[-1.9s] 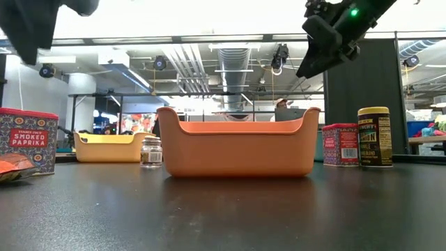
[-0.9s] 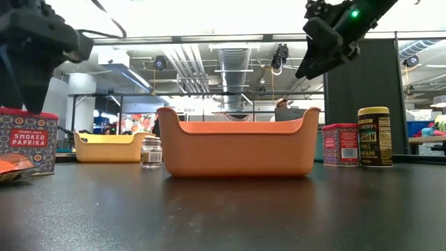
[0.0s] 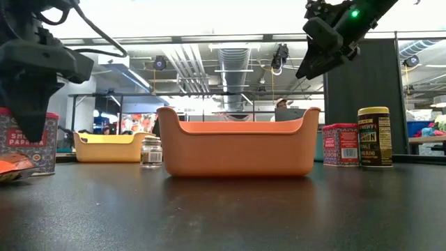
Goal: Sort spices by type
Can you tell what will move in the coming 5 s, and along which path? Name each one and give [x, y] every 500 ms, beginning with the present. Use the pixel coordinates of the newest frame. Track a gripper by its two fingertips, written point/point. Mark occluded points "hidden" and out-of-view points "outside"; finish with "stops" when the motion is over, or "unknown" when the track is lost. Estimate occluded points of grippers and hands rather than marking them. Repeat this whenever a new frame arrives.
smoked paprika tin with red lid: [25, 142] [66, 78] [157, 37] [198, 62] [216, 79] [211, 113] [214, 122] [217, 132] [220, 142] stops
left gripper: [35, 142]/[24, 137] [73, 77]/[64, 74] [158, 33]/[157, 37] [201, 59]/[202, 61] [217, 78]/[218, 79] [214, 111]/[215, 112] [215, 113]/[217, 114] [217, 116]/[219, 117] [218, 119]/[220, 120] [215, 107]/[220, 108] [205, 66]/[208, 64]
right gripper: [296, 77]/[307, 79] [297, 77]/[308, 79] [316, 62]/[324, 67] [341, 70]/[347, 75] [341, 70]/[346, 74] [342, 72]/[347, 75] [342, 72]/[347, 76] [342, 72]/[347, 76] [342, 73]/[347, 76] [341, 72]/[347, 76] [337, 70]/[342, 73]

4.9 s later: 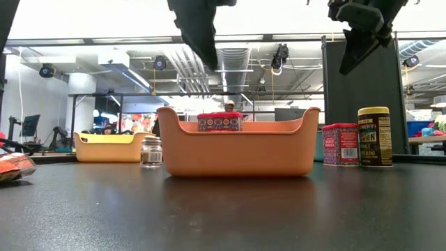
left gripper: [213, 70]/[217, 68] [171, 49]/[172, 47] [161, 64]/[163, 62] [155, 76]/[158, 73] [157, 87]/[160, 85] [157, 98]/[160, 95] [153, 96]/[156, 93] [148, 96]/[150, 93] stops
right gripper: [340, 72]/[345, 75] [325, 61]/[330, 65] [312, 54]/[317, 57] [300, 44]/[304, 48] [284, 39]/[288, 43] [272, 50]/[276, 54] [271, 65]/[276, 69] [328, 71]/[332, 74] [353, 74]/[359, 76] [347, 86]/[362, 88] [330, 108]/[352, 109]

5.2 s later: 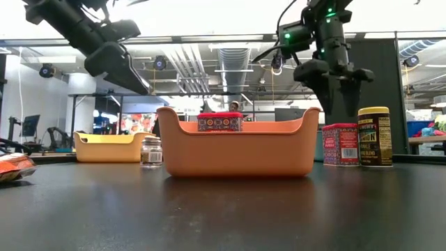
smoked paprika tin with red lid: [341, 145] [341, 145] [341, 145] [336, 141] [318, 112] [301, 72] [287, 54] [270, 48] [266, 66] [268, 80] [274, 84]
left gripper: [145, 96]/[149, 92] [138, 63]/[142, 60] stops
right gripper: [328, 115]/[352, 116] [323, 129]/[348, 130] [322, 141]/[344, 140] [320, 138]/[335, 137] [305, 110]/[317, 109] [292, 65]/[300, 68] [280, 42]/[284, 49] [263, 33]/[268, 41] [256, 52]/[261, 60] [257, 69]/[260, 76] [263, 74]/[265, 80]

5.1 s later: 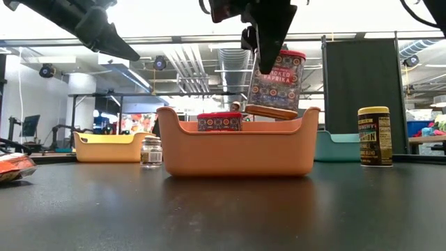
smoked paprika tin with red lid: [220, 142] [220, 142] [215, 142] [208, 142] stops
smoked paprika tin with red lid: [275, 84] [273, 97] [268, 121] [260, 125] [259, 142] [259, 142] [257, 142] [255, 142] stops
right gripper: [265, 74]/[266, 81] [262, 90]/[264, 94] [259, 112]/[260, 115] [250, 116]/[253, 118] [242, 109]/[251, 107] [248, 91]/[249, 88] [264, 116]/[261, 112] [264, 128]/[260, 127] [259, 126]/[256, 125] [241, 116]/[243, 114] [214, 112]/[222, 109]

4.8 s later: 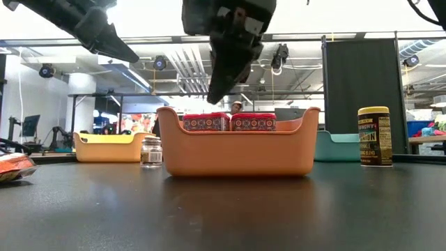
left gripper: [135, 63]/[139, 60] [134, 64]/[139, 61] [134, 64]/[139, 61] [135, 65]/[141, 60] [141, 63]/[146, 52] [174, 50]/[174, 38] [189, 66]/[190, 61] [210, 93]/[215, 86] [210, 102]/[215, 98] [215, 113]/[220, 108] [218, 114]/[222, 109]
right gripper: [212, 104]/[222, 100] [216, 124]/[224, 123] [222, 125]/[226, 123] [275, 92]/[273, 88] [327, 56]/[323, 52] [356, 63]/[351, 59] [353, 65]/[349, 61] [351, 63]/[346, 60] [348, 63]/[343, 59] [344, 62]/[339, 59] [343, 63]/[338, 59]

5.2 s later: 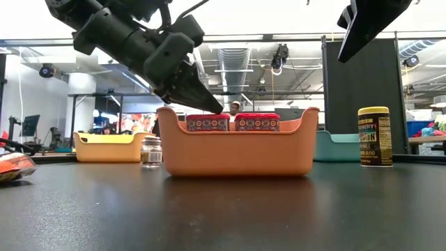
small glass jar of brown spice: hidden hidden hidden hidden hidden hidden hidden [386, 54] [293, 18] [248, 36] [237, 36]
left gripper: [219, 114]/[223, 109] [208, 71]/[212, 65] [197, 28]/[200, 21] [191, 21]/[194, 14] [185, 23]/[188, 17] [184, 24]/[187, 18] [183, 26]/[187, 20] [183, 29]/[186, 22] [191, 19]/[194, 9] [206, 27]/[211, 20] [211, 32]/[217, 25]
right gripper: [343, 63]/[338, 59] outside outside outside outside outside outside [386, 43]/[400, 55] [295, 8]/[301, 24] [246, 25]/[257, 41] [233, 26]/[247, 43]

